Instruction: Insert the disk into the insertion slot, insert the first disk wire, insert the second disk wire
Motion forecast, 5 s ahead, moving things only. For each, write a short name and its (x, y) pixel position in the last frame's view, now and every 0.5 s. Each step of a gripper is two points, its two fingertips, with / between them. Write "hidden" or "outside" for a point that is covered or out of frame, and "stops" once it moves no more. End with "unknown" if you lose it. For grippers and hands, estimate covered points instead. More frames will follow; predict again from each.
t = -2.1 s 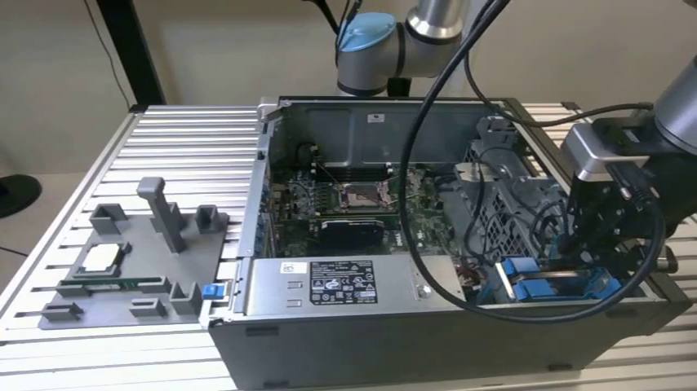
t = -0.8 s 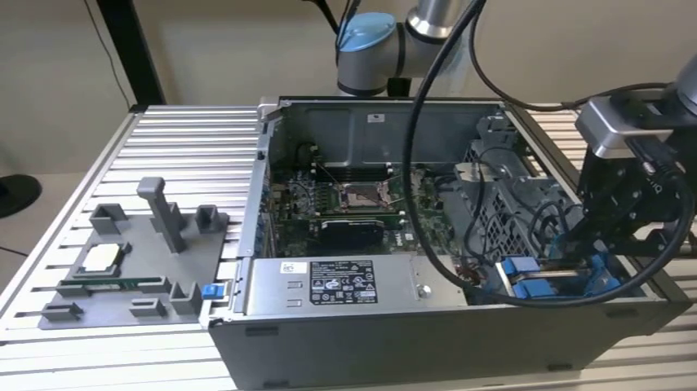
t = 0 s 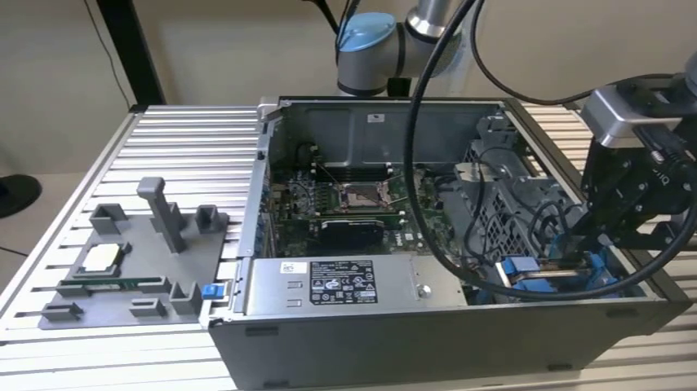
gripper: (586, 238)/(586, 238) (588, 237)/(588, 237) (594, 232)/(594, 232) (602, 228)/(602, 228) (610, 227)/(610, 227) (618, 226)/(618, 226) (614, 220)/(614, 220) (615, 224)/(615, 224) (612, 222)/(612, 222) (607, 207)/(621, 234) (600, 185)/(636, 255)

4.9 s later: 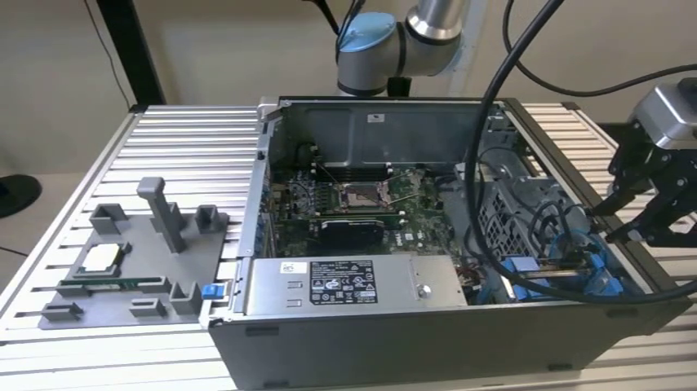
gripper: (600, 184)/(637, 255) (597, 187)/(633, 258) (599, 188)/(634, 259) (599, 187)/(633, 259) (599, 185)/(632, 258) (598, 185)/(630, 257) (603, 222)/(603, 222) (603, 221)/(603, 221) (603, 221)/(603, 221) (603, 221)/(603, 221) (597, 182)/(628, 255)

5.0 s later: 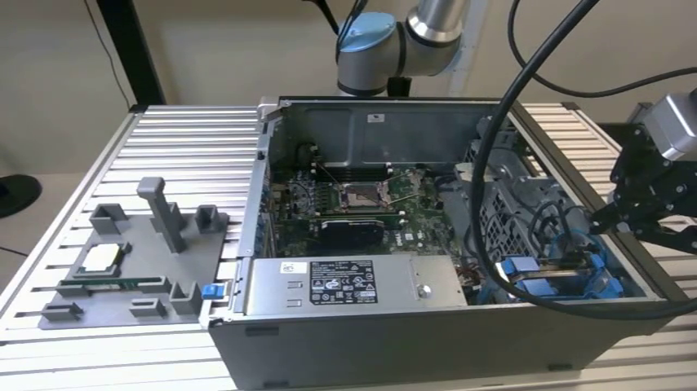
gripper: (597, 182)/(628, 255) (597, 182)/(628, 255) (598, 184)/(631, 258) (597, 186)/(632, 260) (598, 184)/(634, 258) (598, 185)/(635, 259) (598, 187)/(635, 260) (597, 188)/(633, 262) (605, 228)/(605, 228) (605, 228)/(605, 228) (612, 218)/(612, 218)

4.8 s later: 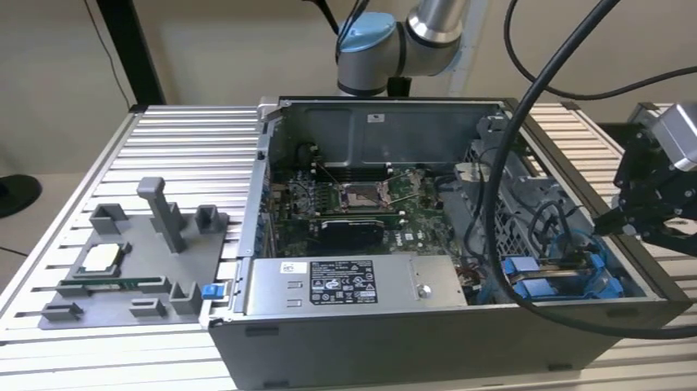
black disk cable: (552, 224) (552, 221) (549, 218) (544, 216) (537, 218) (533, 220) (531, 223) (529, 226) (528, 229) (529, 231) (533, 232)
gripper: (608, 224)/(608, 224) (611, 213)/(611, 213) (595, 209)/(595, 209) (575, 209)/(575, 209) (556, 210)/(556, 210) (544, 214)/(544, 214) (540, 223)/(540, 223) (541, 232)/(541, 232) (542, 234)/(542, 234) (544, 240)/(544, 240) (550, 242)/(550, 242)

